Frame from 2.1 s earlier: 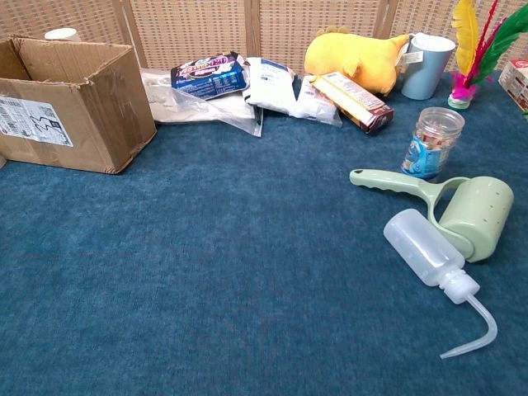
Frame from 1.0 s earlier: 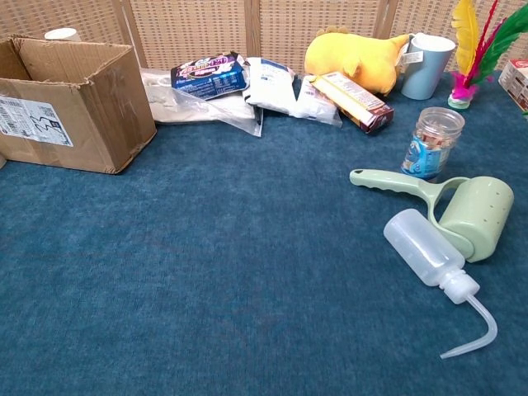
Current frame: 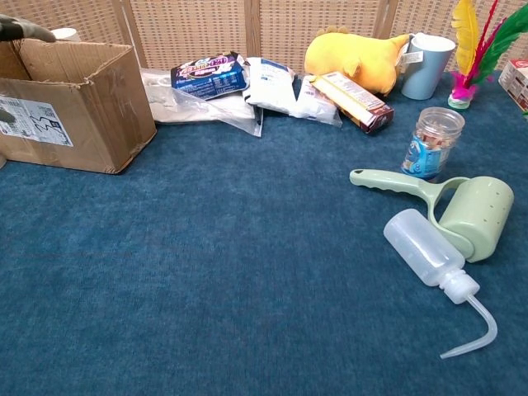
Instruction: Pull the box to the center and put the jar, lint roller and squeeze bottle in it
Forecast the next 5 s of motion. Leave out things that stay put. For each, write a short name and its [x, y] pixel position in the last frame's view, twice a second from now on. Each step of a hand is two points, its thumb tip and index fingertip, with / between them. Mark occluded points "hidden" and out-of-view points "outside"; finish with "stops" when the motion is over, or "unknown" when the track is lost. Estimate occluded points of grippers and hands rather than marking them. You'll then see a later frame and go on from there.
open cardboard box: [66, 103] [65, 106] [73, 92] [111, 86] [164, 96] [212, 103] [229, 108] [244, 110] stops
left robot hand: [14, 120]/[55, 40] [51, 139]/[75, 84] [74, 129]/[84, 85] [121, 121]/[127, 72] [184, 125]/[188, 67] [230, 137]/[241, 84] [251, 144]/[265, 100] [273, 139]/[285, 97] [277, 145]/[304, 72] [237, 96]/[272, 17] [149, 36]/[177, 0]

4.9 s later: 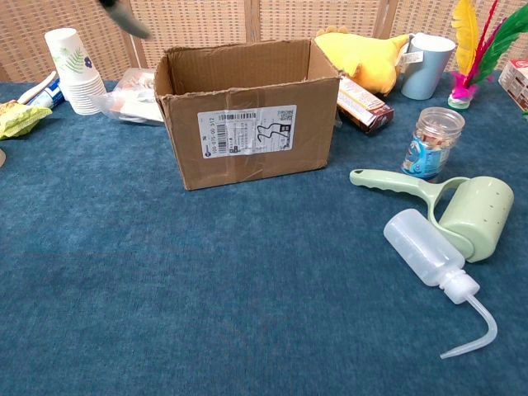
clear jar with blue label: [432, 144] [432, 144] [432, 144] [432, 144] [432, 144] [437, 133] [450, 106] [430, 35] [353, 5] [289, 40] [277, 108]
right robot hand: outside outside outside [492, 148]/[452, 68] [438, 157]/[408, 99] [440, 143]/[419, 102] [458, 112]/[442, 75] outside outside [301, 4]/[281, 0] [298, 12]/[268, 0]

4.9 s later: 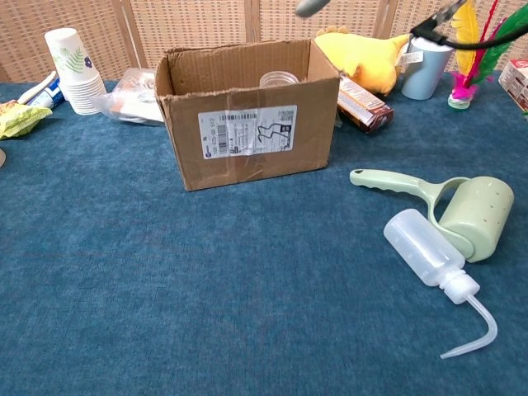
green lint roller: [454, 208] [454, 208] [454, 208] [454, 208] [454, 208] [454, 208] [463, 215] [463, 182] [486, 72] [464, 1] [365, 0]
right robot hand: [298, 12]/[268, 0] outside [526, 124]/[497, 60] [526, 134]/[480, 64] [526, 186]/[471, 117] [526, 230]/[440, 167] [512, 238]/[446, 187] [513, 212]/[451, 153] outside outside outside

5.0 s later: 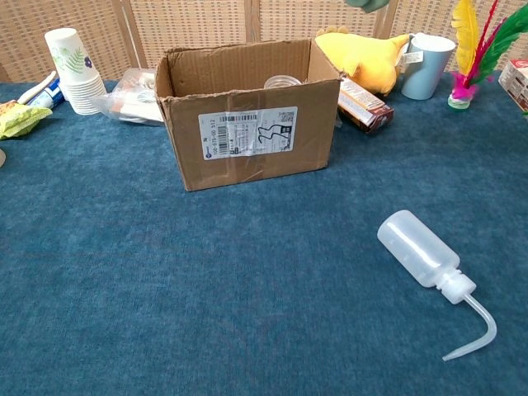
green lint roller: [365, 0] [348, 0] [334, 1] [316, 10] [295, 17] [280, 32] [278, 52] [280, 56] stops
right robot hand: outside outside [380, 10]/[334, 0] [364, 17]/[314, 0] [344, 17]/[293, 0] [328, 32]/[272, 12] [328, 21]/[268, 3] outside [427, 6]/[371, 0] [449, 78]/[373, 41] [474, 164]/[381, 134]

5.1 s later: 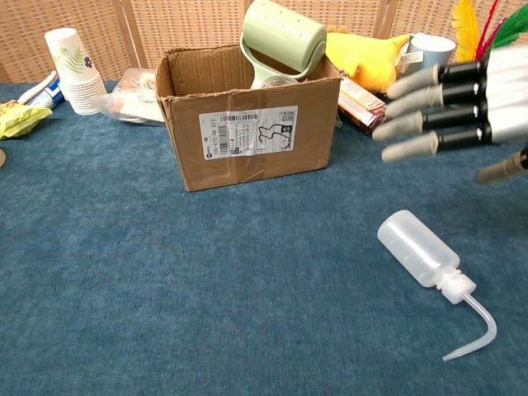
translucent squeeze bottle: [432, 266] [433, 266] [443, 264] [450, 245] [444, 201] [439, 76] [367, 0] [279, 8] [280, 10] [255, 34] [240, 32]
right robot hand: [478, 177]/[383, 156] [465, 229]/[404, 237] [463, 249]/[410, 263] [472, 244]/[415, 247] [472, 210]/[409, 198] [470, 106]/[409, 59] [373, 9]/[342, 0] [287, 44]/[268, 0] [286, 40]/[268, 0] [253, 66]/[255, 8] [233, 64]/[243, 8]

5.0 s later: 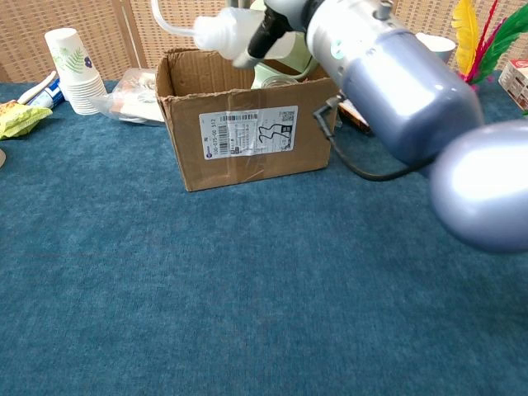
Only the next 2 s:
translucent squeeze bottle: [240, 32] [226, 51] [218, 78] [208, 120] [208, 120]
right robot hand: [233, 64]/[243, 8] [213, 79]/[224, 27] [206, 76]/[211, 20] [211, 26]/[210, 0] outside

